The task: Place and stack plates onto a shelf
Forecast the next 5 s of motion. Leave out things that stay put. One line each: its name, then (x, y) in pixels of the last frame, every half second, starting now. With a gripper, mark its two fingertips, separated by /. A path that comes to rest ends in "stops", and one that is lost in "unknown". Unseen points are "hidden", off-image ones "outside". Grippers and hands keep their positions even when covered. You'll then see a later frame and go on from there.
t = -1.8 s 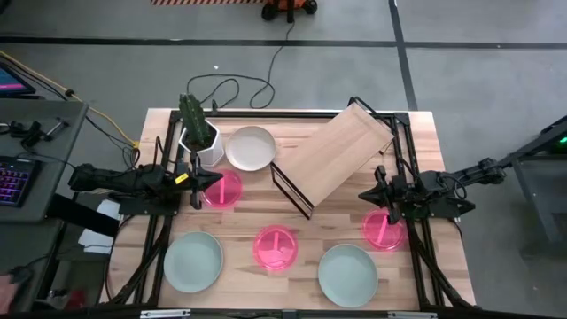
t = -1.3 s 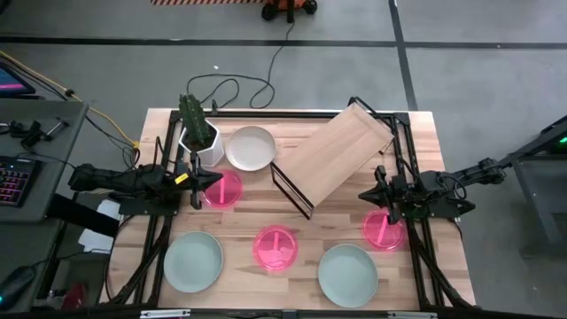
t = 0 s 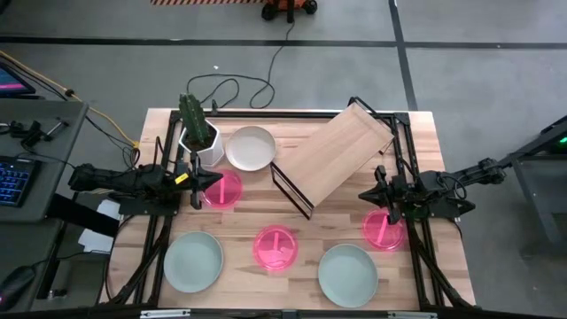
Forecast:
robot's right gripper: (359, 197)/(359, 197) (359, 197)/(359, 197) (359, 197)/(359, 197) (359, 196)/(359, 196) (379, 178)/(379, 178) (348, 195)/(348, 195) (366, 213)/(366, 213) (368, 222)/(368, 222) (362, 226)/(363, 226) (357, 227)/(366, 225) (361, 228)/(367, 226)

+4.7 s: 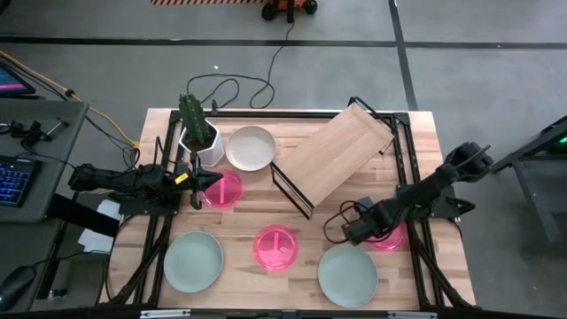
pink divided plate: (384, 229) (385, 229) (380, 227) (365, 232) (363, 227) (364, 225) (364, 225) (365, 227) (362, 229) (356, 229) (351, 229)
robot's right gripper: (359, 229)/(368, 227) (364, 227)/(366, 227) (362, 233)/(362, 233) (347, 245)/(347, 245) (368, 226)/(368, 226) (388, 231)/(389, 231) (384, 230)/(392, 229) (380, 229)/(385, 228) (378, 227)/(378, 227) (374, 221)/(374, 221) (370, 217)/(370, 217)

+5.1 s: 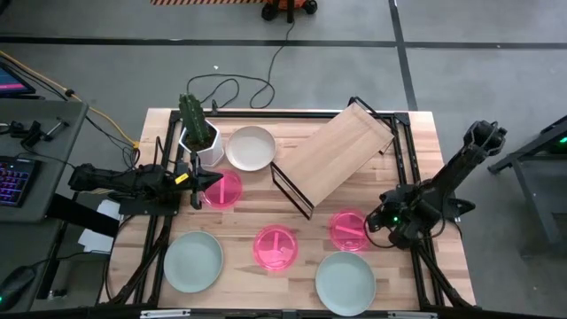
pink divided plate: (350, 229) (347, 228) (345, 226) (344, 227) (348, 239) (346, 202) (355, 145) (360, 129) (355, 135) (351, 141) (350, 143)
robot's right gripper: (368, 216)/(370, 216) (359, 218)/(365, 215) (359, 217)/(360, 216) (357, 210)/(357, 210) (358, 215)/(358, 215) (358, 203)/(358, 203) (384, 136)/(384, 136) (378, 129)/(378, 129) stops

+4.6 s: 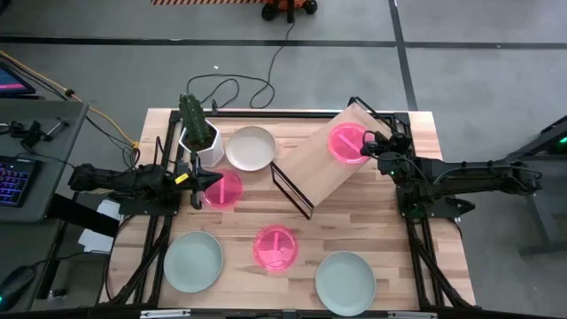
pink divided plate: (350, 143) (350, 143) (350, 143) (350, 143) (353, 139) (356, 135) (359, 130) stops
robot's right gripper: (376, 132)/(376, 132) (372, 130)/(372, 130) (334, 159)/(334, 159) (323, 162)/(323, 162) (331, 159)/(331, 159) (337, 147)/(337, 147) (340, 140)/(340, 140) (323, 144)/(323, 144) (344, 145)/(344, 145) (347, 153)/(347, 153) (346, 153)/(346, 153)

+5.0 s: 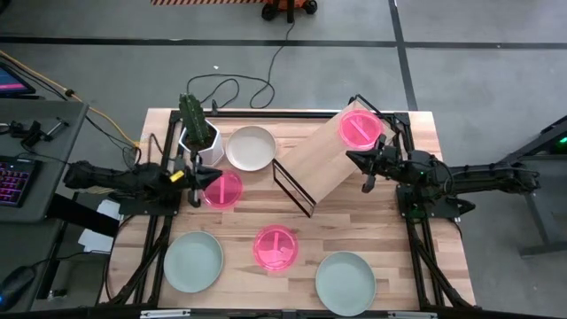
pale green plate: (193, 261) (193, 261) (193, 261) (195, 263) (201, 270) (241, 225) (288, 160) (309, 152) (319, 162) stops
robot's left gripper: (223, 172)/(223, 174) (230, 205)/(227, 214) (222, 234)/(217, 243) (218, 240)/(212, 249) (215, 245)/(215, 246) (238, 205)/(238, 205) (276, 124)/(276, 124) (299, 130)/(299, 130) (306, 134)/(306, 136) (297, 120)/(298, 124) (270, 118)/(270, 118)
robot's right gripper: (346, 153)/(346, 153) (345, 153)/(345, 153) (344, 156)/(344, 156) (345, 154)/(345, 154) (344, 155)/(344, 155) (344, 154)/(344, 154) (345, 151)/(345, 151) (347, 147)/(347, 147) (348, 146)/(348, 146) (341, 151)/(341, 151) (326, 160)/(326, 160)

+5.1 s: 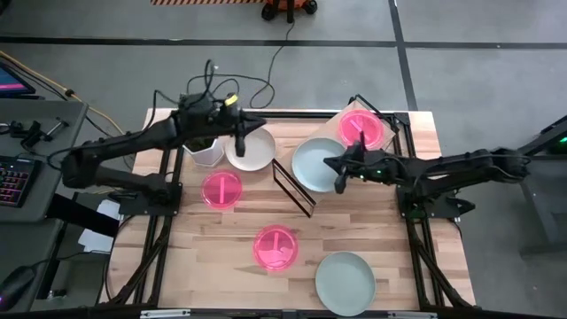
robot's left gripper: (266, 121)/(266, 121) (254, 130)/(254, 130) (255, 130)/(255, 130) (255, 130)/(255, 130) (252, 146)/(252, 146) (246, 154)/(246, 154) (246, 153)/(246, 153) (246, 155)/(246, 155) (243, 171)/(243, 171) stops
robot's right gripper: (323, 160)/(323, 160) (315, 156)/(315, 156) (313, 154)/(313, 154) (314, 148)/(314, 148) (321, 152)/(321, 152) (324, 181)/(324, 181) (325, 187)/(325, 187) (326, 191)/(326, 191) (326, 198)/(326, 198) (344, 226)/(344, 226) (357, 242)/(357, 242)

